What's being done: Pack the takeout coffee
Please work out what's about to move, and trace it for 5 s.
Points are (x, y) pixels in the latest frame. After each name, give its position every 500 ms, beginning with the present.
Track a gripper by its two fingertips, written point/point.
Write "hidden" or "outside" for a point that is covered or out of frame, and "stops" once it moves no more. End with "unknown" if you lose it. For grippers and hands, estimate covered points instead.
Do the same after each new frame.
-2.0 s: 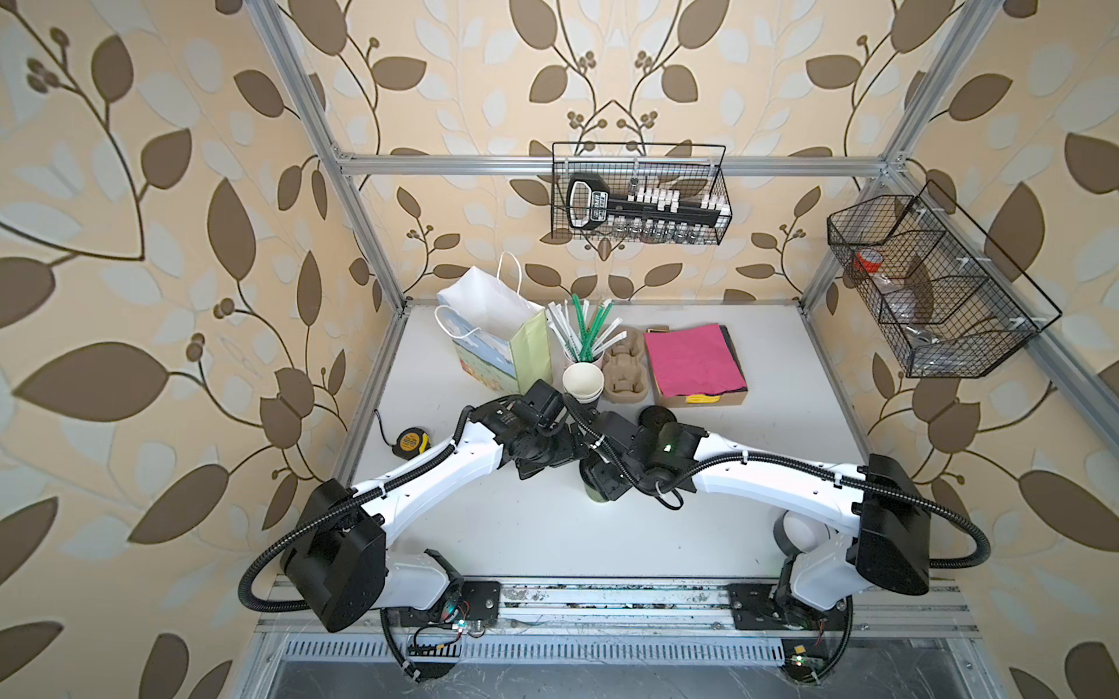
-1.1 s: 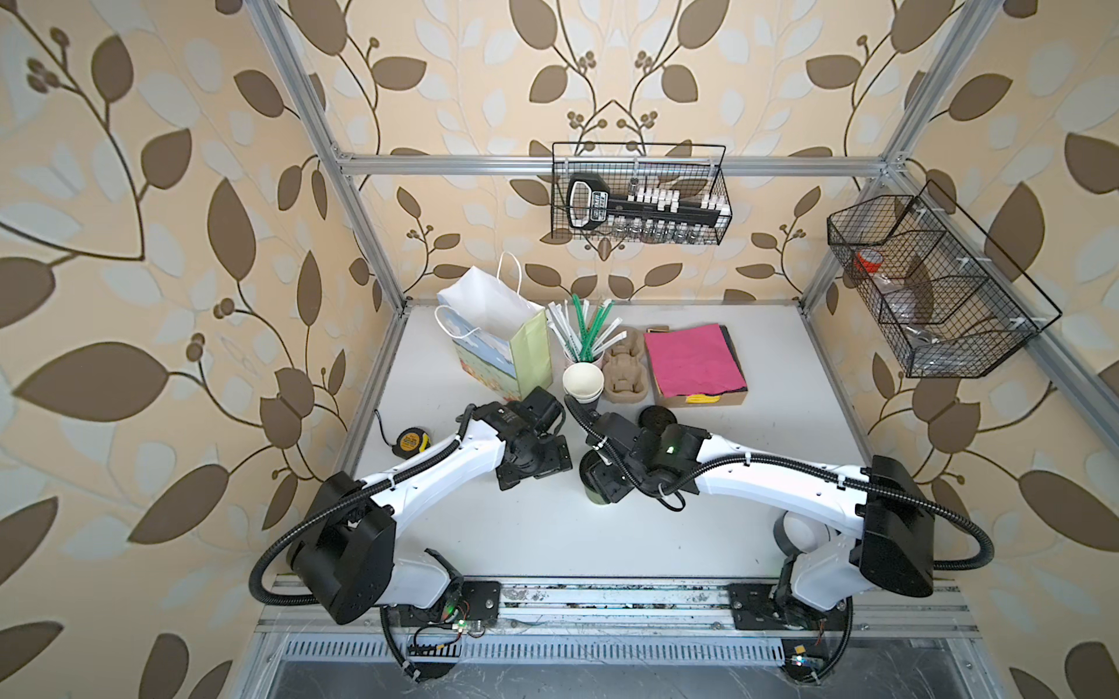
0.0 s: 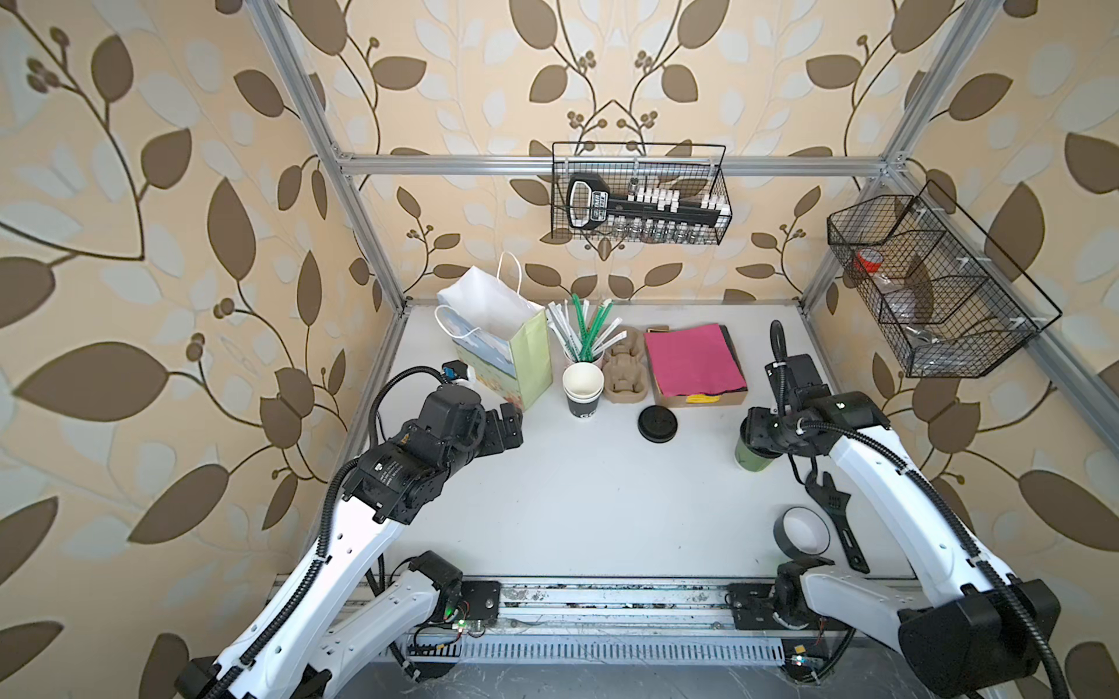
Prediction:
robot's right gripper: (749, 434)/(782, 440) (754, 410)/(785, 422) (748, 408)/(783, 422) (746, 407)/(784, 423) (746, 399)/(785, 416) (759, 390)/(792, 405) (670, 397)/(702, 400) (622, 375)/(650, 377) (610, 366)/(633, 366) stops

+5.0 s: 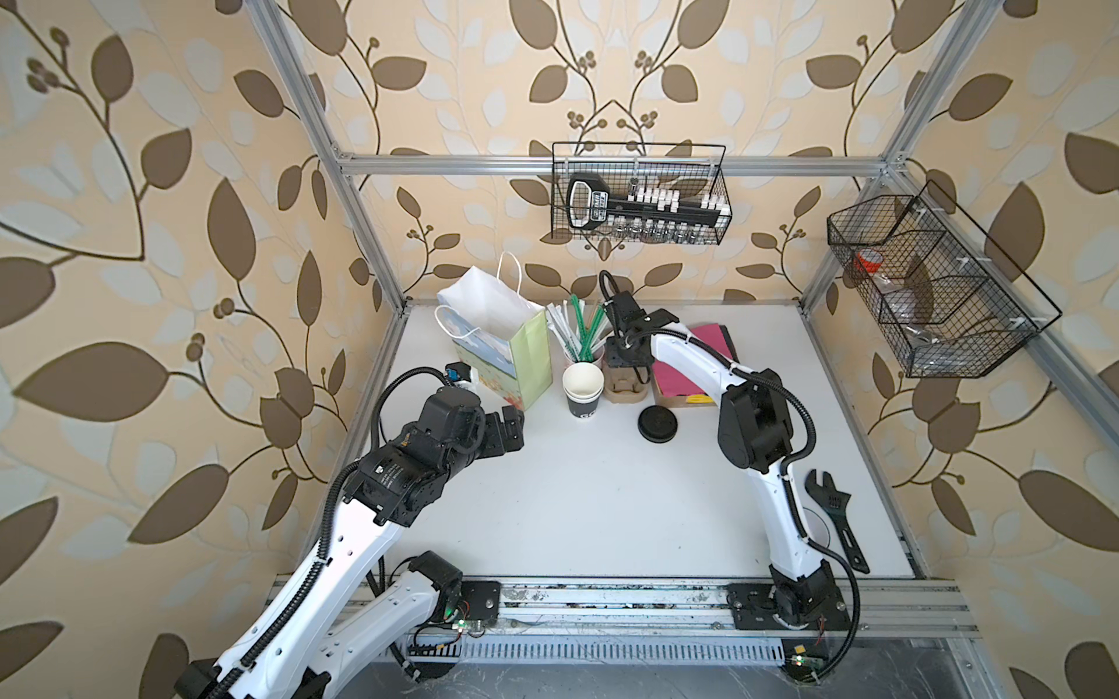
brown pulp cup carrier: (624, 363) (624, 363) (624, 363) (624, 363) (624, 363) (643, 369) (663, 374) (682, 379) (696, 421) (710, 464) (715, 481)
robot's left gripper: (473, 424)/(522, 416) (473, 424)/(522, 416) (474, 424)/(522, 416) (474, 424)/(522, 416) (474, 424)/(523, 417) (474, 424)/(522, 416) (474, 424)/(522, 416) (473, 424)/(521, 416) (472, 424)/(521, 416) (472, 424)/(521, 416) (450, 388)/(499, 366)
robot's right gripper: (614, 358)/(634, 358) (616, 358)/(633, 357) (617, 358)/(632, 358) (618, 358)/(631, 358) (619, 358)/(632, 358) (620, 344)/(634, 345) (634, 329)/(649, 330) (674, 375)/(691, 376) (706, 461)/(722, 462) (708, 463)/(725, 464) (681, 445)/(720, 444)

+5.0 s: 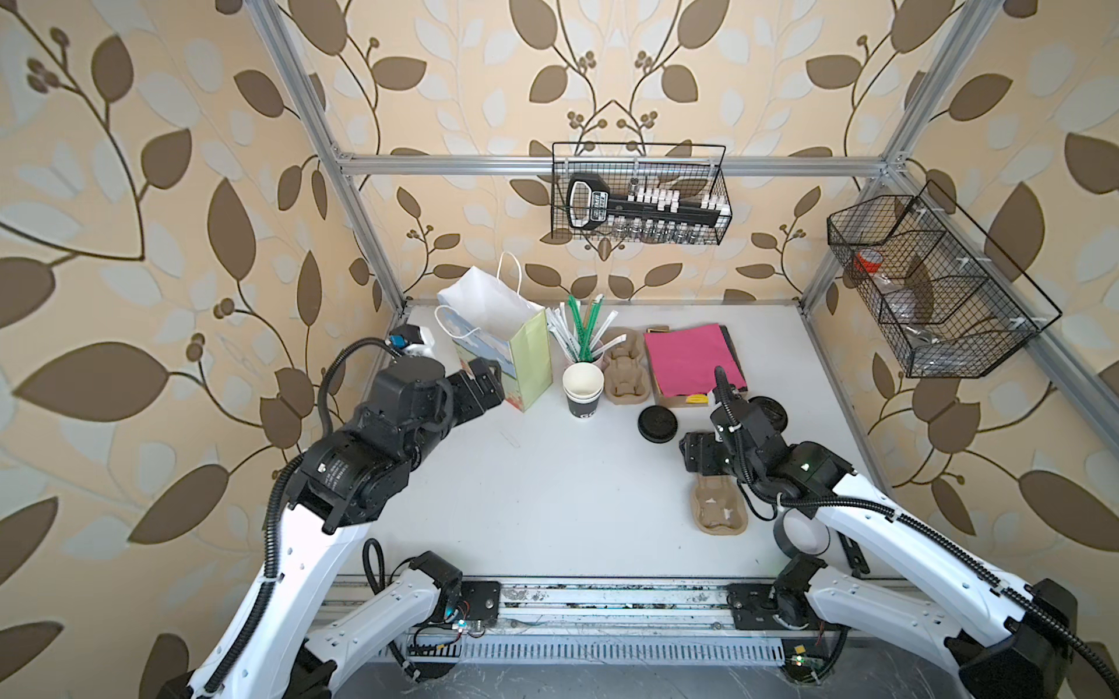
green and white paper bag: (500, 336) (500, 336) (500, 336) (499, 336) (498, 336) (479, 337) (462, 318) (484, 379) (507, 419) (524, 454) (521, 466)
robot's left gripper: (450, 388)/(499, 366) (458, 366)/(496, 335) (477, 355)/(506, 326) (478, 337)/(496, 319) (477, 332)/(487, 322) (463, 327)/(465, 325) (428, 333)/(429, 332) (441, 399)/(442, 398) (468, 441)/(469, 440) (474, 465)/(475, 464) (479, 474)/(480, 473)
robot's right gripper: (681, 445)/(720, 444) (673, 449)/(720, 443) (662, 467)/(708, 455) (646, 482)/(693, 463) (641, 484)/(689, 463) (638, 485)/(686, 464) (646, 475)/(696, 457) (666, 451)/(716, 446) (653, 435)/(702, 431) (612, 432)/(660, 423) (545, 438)/(595, 421)

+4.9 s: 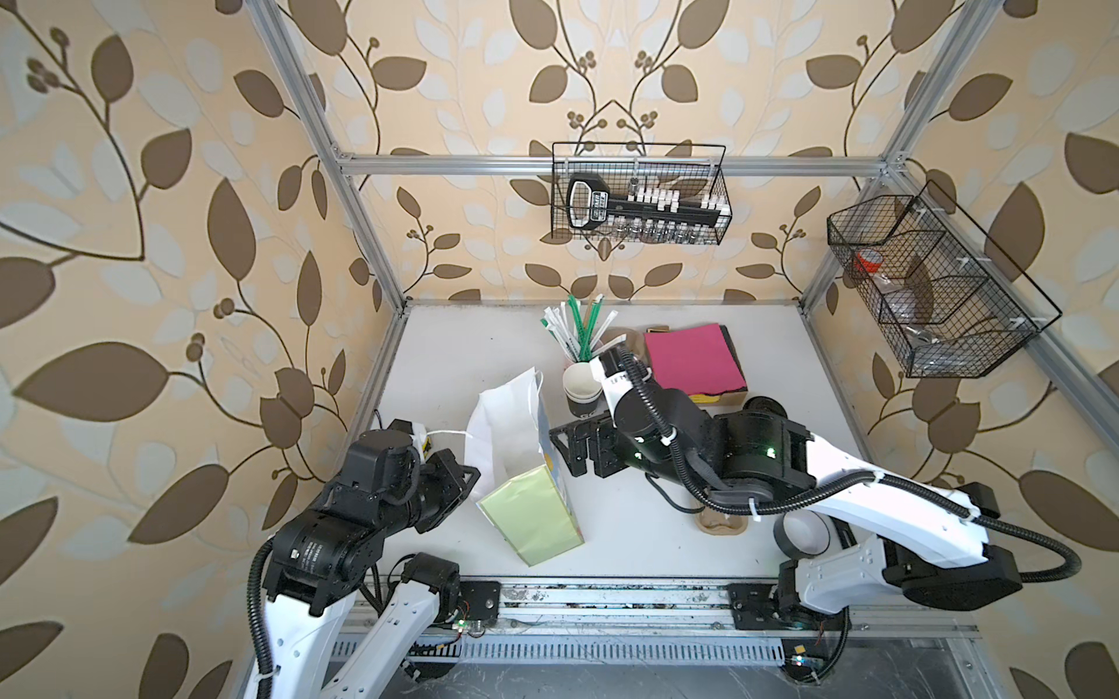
green and white paper bag: (521, 467) (523, 465) (521, 465) (530, 465) (542, 463) (547, 454) (552, 451) (576, 451) (617, 451) (635, 445) (640, 440)
robot's left gripper: (478, 473)/(479, 472) (480, 474)/(482, 471) (480, 466)/(491, 455) (467, 437)/(488, 421) (435, 415)/(464, 400) (428, 413)/(458, 399) (430, 432)/(468, 414) (413, 457)/(462, 431) (426, 461)/(474, 436) (436, 457)/(483, 434) (439, 457)/(486, 434)
robot's right gripper: (553, 433)/(604, 417) (541, 455)/(587, 436) (537, 464)/(580, 446) (544, 455)/(570, 445) (558, 449)/(579, 441) (572, 436)/(586, 432) (583, 432)/(587, 430) (609, 434)/(611, 434) (660, 445)/(661, 445) (677, 435)/(678, 435) (683, 425)/(687, 425)

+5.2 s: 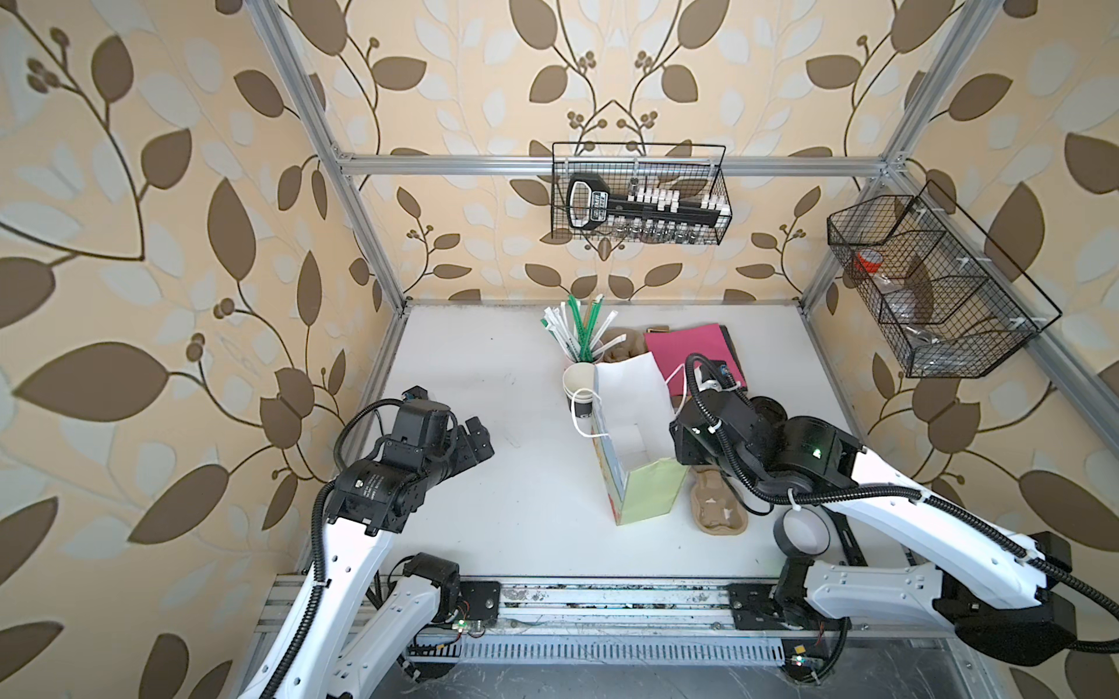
brown pulp cup carrier: (715, 481) (715, 481) (715, 481) (715, 481) (715, 481) (715, 481) (715, 481) (716, 481) (720, 478) (732, 465) (753, 439)
robot's left gripper: (440, 456)/(487, 434) (443, 454)/(489, 432) (444, 459)/(491, 436) (449, 465)/(496, 444) (456, 468)/(502, 448) (456, 467)/(502, 447) (463, 465)/(508, 446) (478, 460)/(522, 444) (486, 459)/(529, 445) stops
robot's right gripper: (671, 427)/(695, 427) (701, 413)/(743, 415) (726, 457)/(763, 464) (705, 472)/(735, 476) (703, 475)/(728, 478) (702, 477)/(725, 480) (703, 480)/(725, 482) (705, 478)/(723, 480) (710, 475)/(726, 477) (719, 461)/(735, 464) (744, 436)/(760, 440)

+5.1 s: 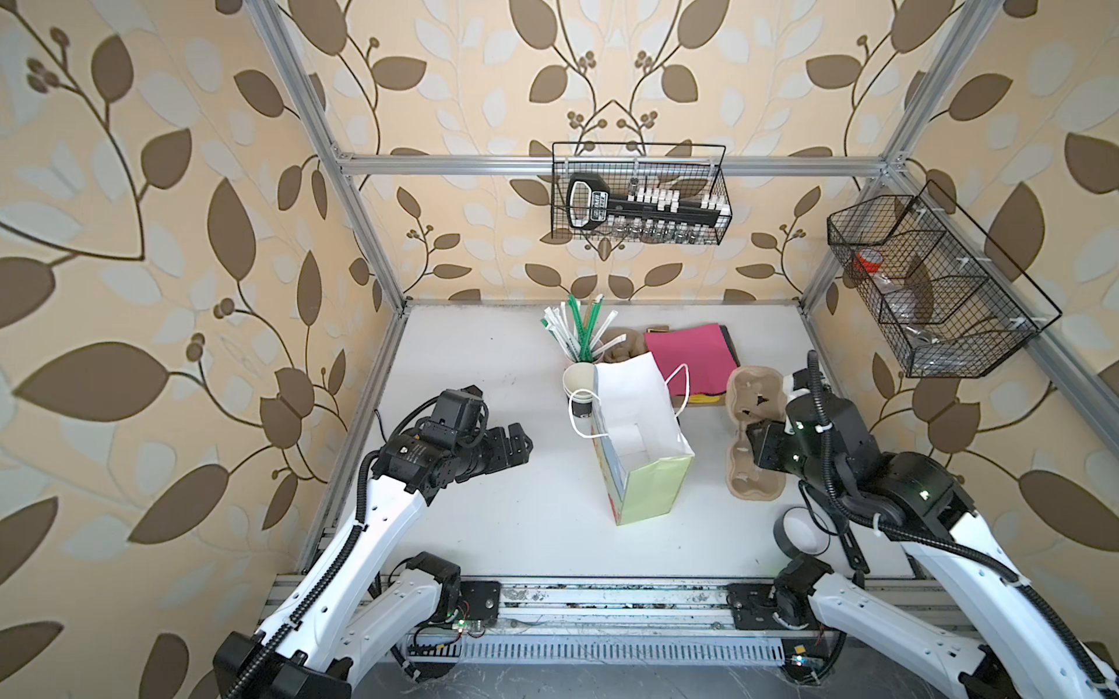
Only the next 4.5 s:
brown pulp cup carrier: (757, 433) (730, 399) (694, 373) (638, 380) (636, 389) (636, 397) (636, 396) (635, 393) (636, 399) (640, 404)
robot's right gripper: (748, 430)/(764, 433) (738, 400)/(754, 401) (683, 370)/(701, 368) (629, 377)/(647, 374) (627, 392)/(644, 389) (627, 400)/(643, 396) (624, 394)/(639, 390) (626, 391)/(640, 388) (626, 401)/(640, 398) (632, 404)/(647, 400)

